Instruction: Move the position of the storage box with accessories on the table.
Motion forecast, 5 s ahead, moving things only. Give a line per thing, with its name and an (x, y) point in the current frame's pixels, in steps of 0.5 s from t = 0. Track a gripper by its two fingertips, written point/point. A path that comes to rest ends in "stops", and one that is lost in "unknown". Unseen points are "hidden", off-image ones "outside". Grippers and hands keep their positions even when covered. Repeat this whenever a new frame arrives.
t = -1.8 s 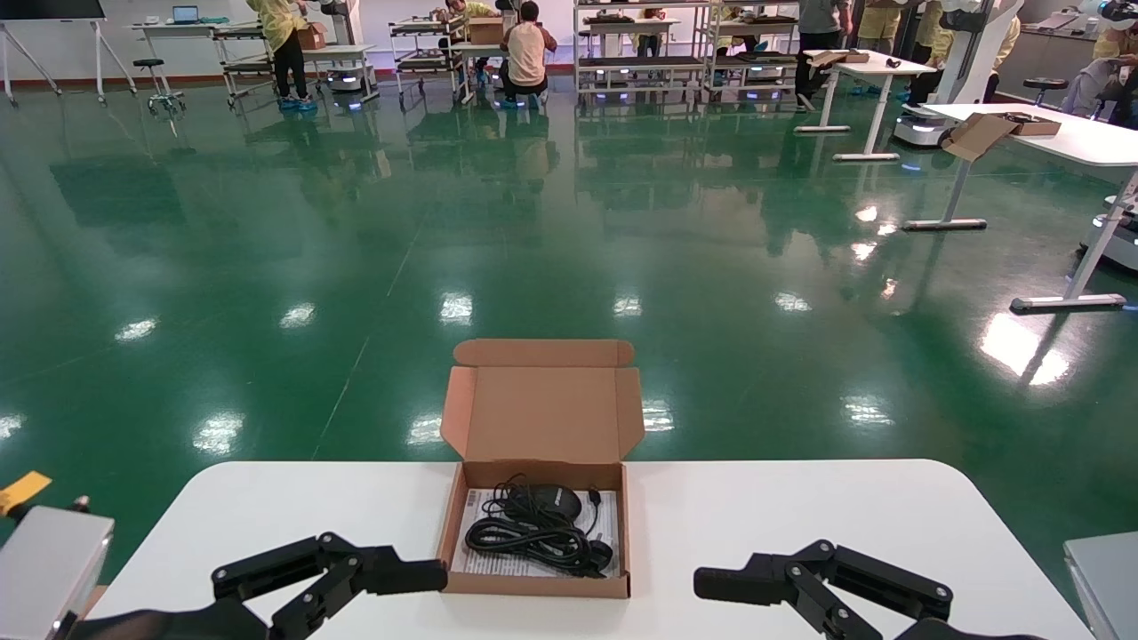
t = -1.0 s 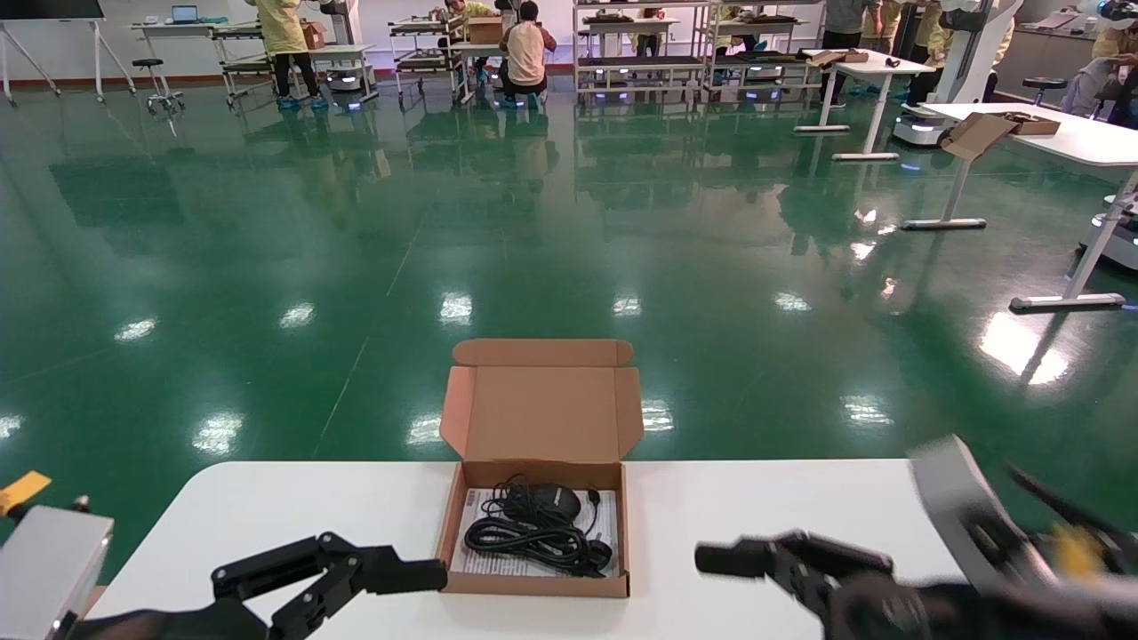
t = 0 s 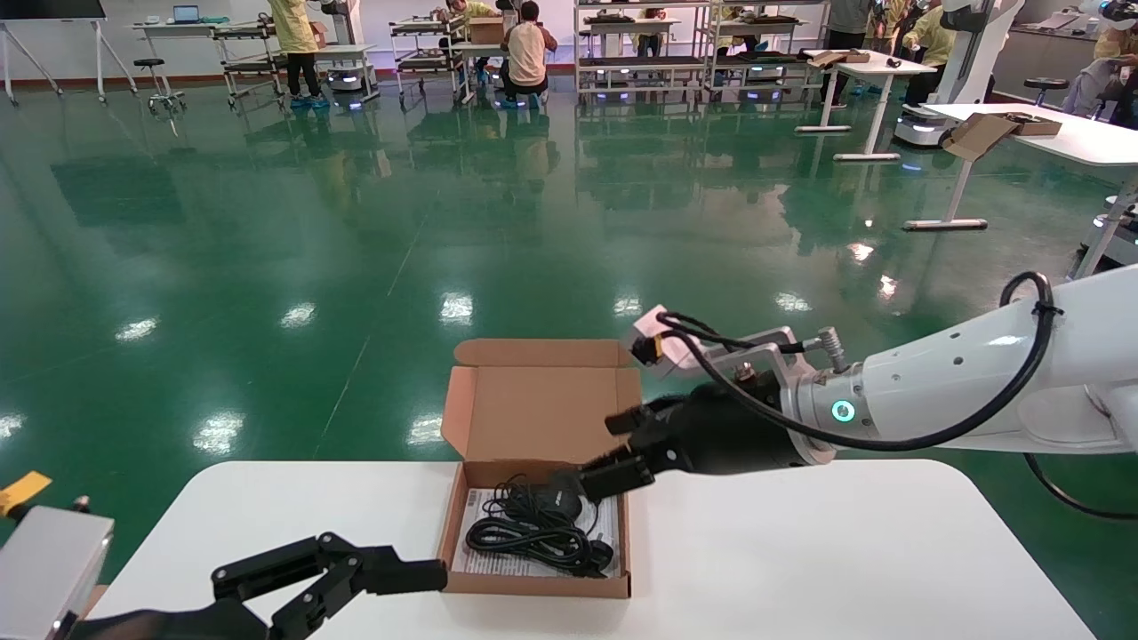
robot's right gripper: (569, 474)/(612, 430) (603, 500)/(643, 455) (618, 525)/(665, 492) (599, 512)/(650, 489) (602, 520)/(659, 518) (604, 526)/(662, 524) (609, 540)/(666, 537) (607, 549)/(662, 547) (614, 551)/(656, 549) (631, 542)/(649, 541) (650, 539)/(655, 539)

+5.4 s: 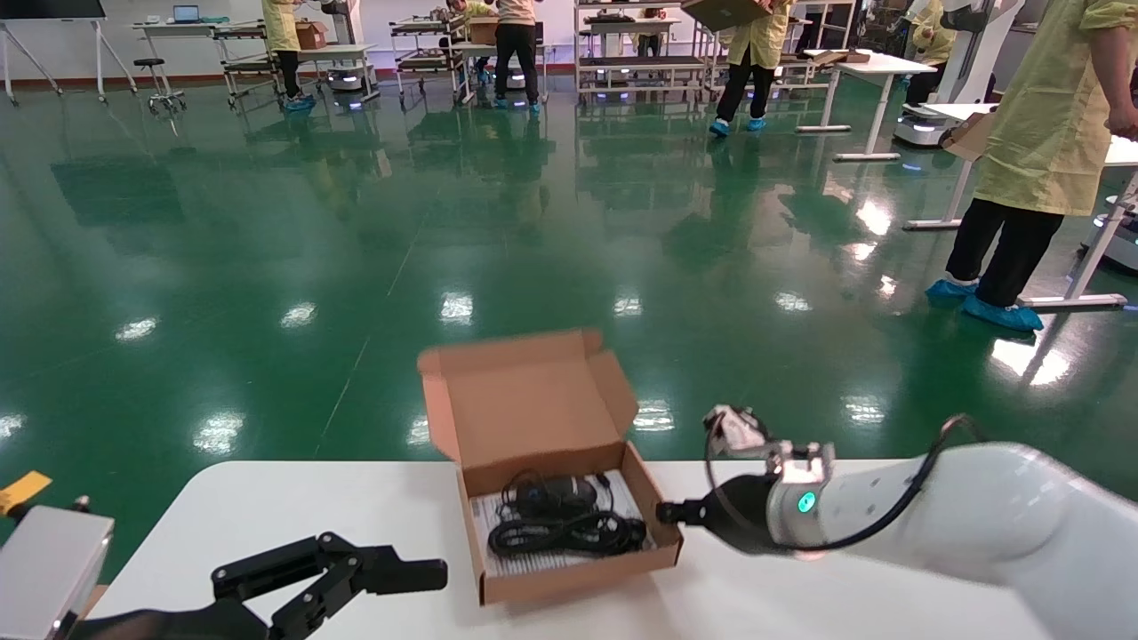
open cardboard box with cables: (548, 466) (621, 377) (737, 337) (862, 364) (922, 415) (941, 459) (935, 471) (930, 480) stops
robot's right gripper: (663, 512)/(667, 512) (732, 436)/(735, 436) (866, 394)/(870, 394) (988, 430)/(992, 431) (1066, 494)/(1071, 495) (1073, 534)/(1078, 535) (1060, 531)/(1067, 532) (1045, 522)/(1074, 526) (1020, 489)/(1081, 499) (956, 427)/(1022, 445) (926, 421)/(988, 439)

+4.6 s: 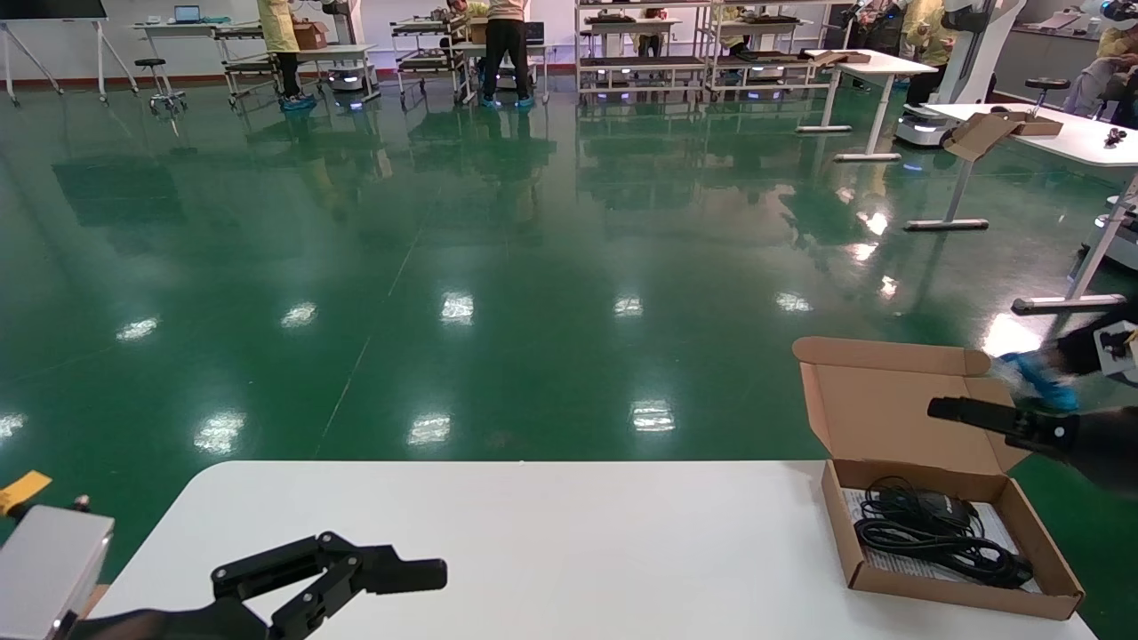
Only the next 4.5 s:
robot's right gripper: (949, 420)/(1014, 439) (910, 424)/(970, 440) (814, 441)/(861, 442) (749, 482)/(785, 453) (716, 613)/(735, 514) outside outside outside stops

